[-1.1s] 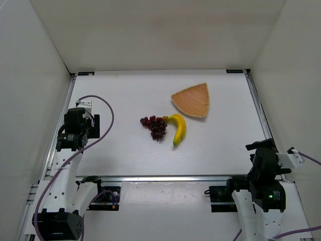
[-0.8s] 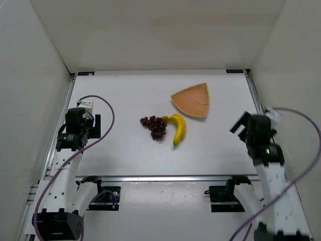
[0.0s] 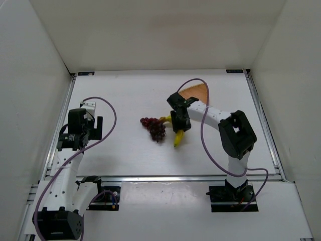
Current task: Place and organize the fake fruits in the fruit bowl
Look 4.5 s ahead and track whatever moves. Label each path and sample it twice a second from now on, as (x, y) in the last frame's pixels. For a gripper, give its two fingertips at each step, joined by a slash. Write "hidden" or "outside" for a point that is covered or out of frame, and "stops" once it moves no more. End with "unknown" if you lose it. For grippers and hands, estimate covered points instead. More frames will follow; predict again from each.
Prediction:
yellow banana bunch: (177, 128) (186, 111) (196, 95) (193, 98) stops
dark red grape bunch: (154, 128) (147, 139) (147, 139) (148, 137) (156, 121) (179, 93) (182, 96) stops
robot's left gripper: (78, 131)/(97, 132) (84, 130)/(102, 133) (127, 120)/(139, 129) (142, 139)/(152, 146) (153, 114)/(156, 117) (178, 91)/(182, 95) (183, 87)/(192, 98) (124, 62)/(141, 69) (69, 120)/(88, 118) (79, 122)/(97, 119)
robot's right gripper: (177, 132)/(183, 131) (187, 95)/(194, 95) (194, 98)/(208, 101) (202, 86)/(219, 92) (216, 101)/(233, 109) (220, 108)/(237, 116) (222, 108)/(238, 116) (227, 119)/(243, 129) (231, 123)/(246, 135) (229, 125)/(244, 137)

